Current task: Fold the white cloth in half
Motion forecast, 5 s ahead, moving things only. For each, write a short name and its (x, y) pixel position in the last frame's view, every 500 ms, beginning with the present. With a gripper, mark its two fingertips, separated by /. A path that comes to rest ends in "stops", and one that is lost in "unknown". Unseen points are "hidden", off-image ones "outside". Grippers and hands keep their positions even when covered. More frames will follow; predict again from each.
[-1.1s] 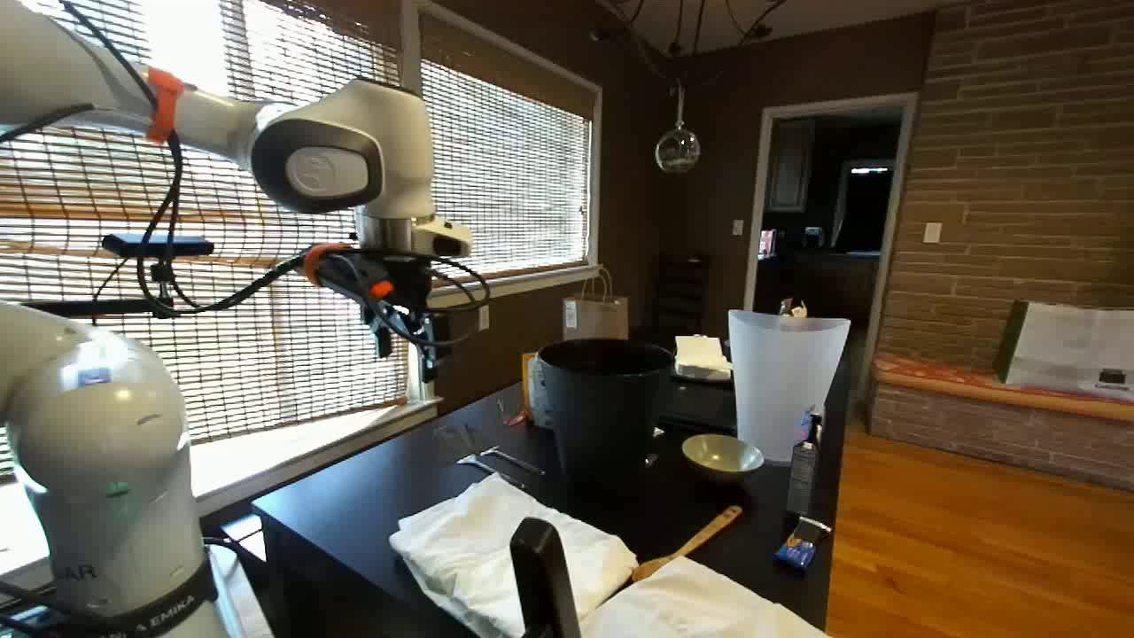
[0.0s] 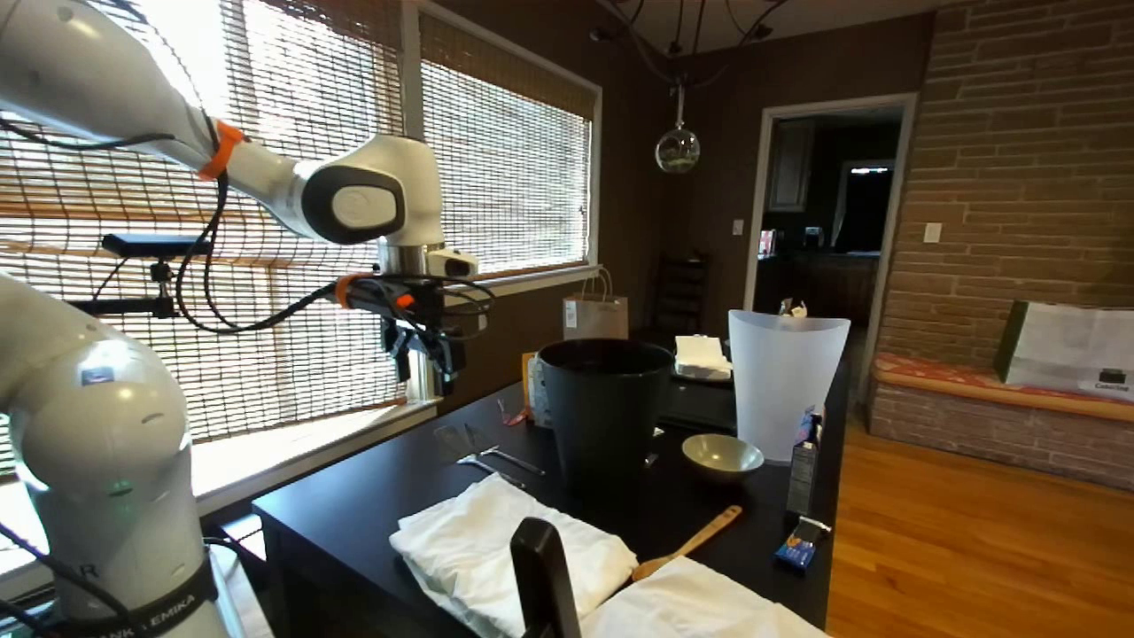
white cloth: (507, 555) (507, 555) (507, 555) (507, 555) (507, 555) (507, 555) (507, 555) (506, 554) (497, 545) (487, 536) (481, 529)
gripper: (448, 394)/(409, 381) (459, 426)/(423, 421) (445, 485)/(411, 483) (441, 500)/(407, 497) (445, 497)/(414, 492) (455, 506)/(424, 503) (458, 519)/(427, 514) (457, 523)/(438, 520) (454, 522)/(451, 521) (446, 502)/(446, 502) (454, 471)/(454, 471)

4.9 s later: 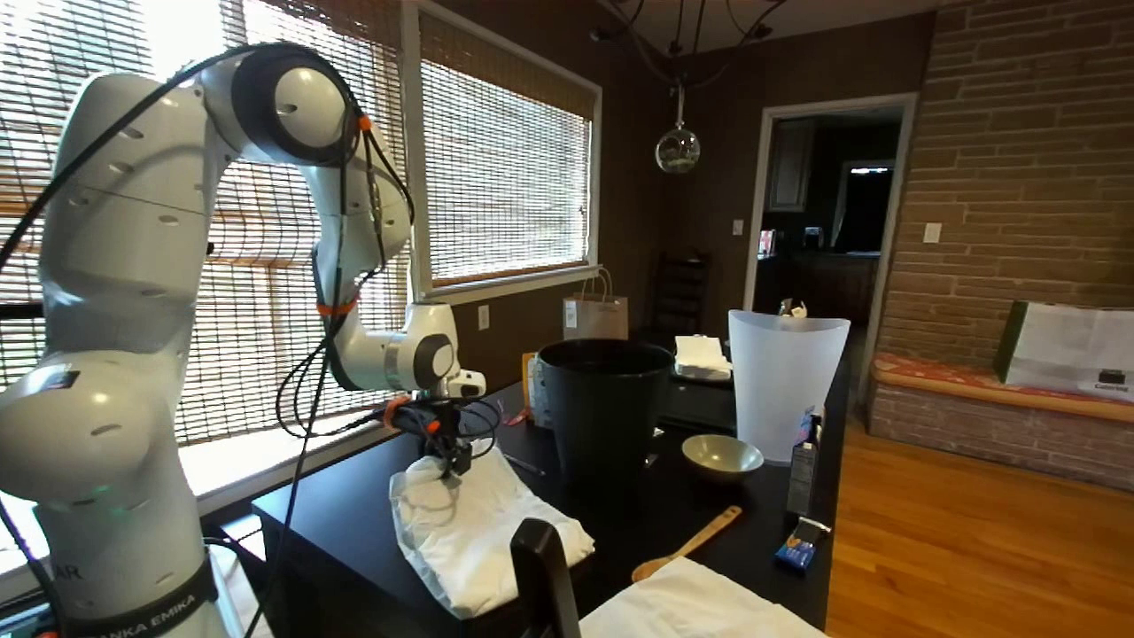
white cloth: (480, 530) (485, 527) (489, 524) (485, 533) (480, 547) (481, 560) (482, 573) (482, 581) stops
gripper: (449, 479)/(449, 479) (473, 461)/(473, 461) (493, 454)/(493, 454) (482, 484)/(482, 484) (483, 506)/(483, 506) (492, 524)/(492, 524) (490, 552)/(490, 552) (489, 572)/(482, 564) (512, 535)/(492, 520) (514, 517)/(489, 501) (523, 469)/(500, 458)

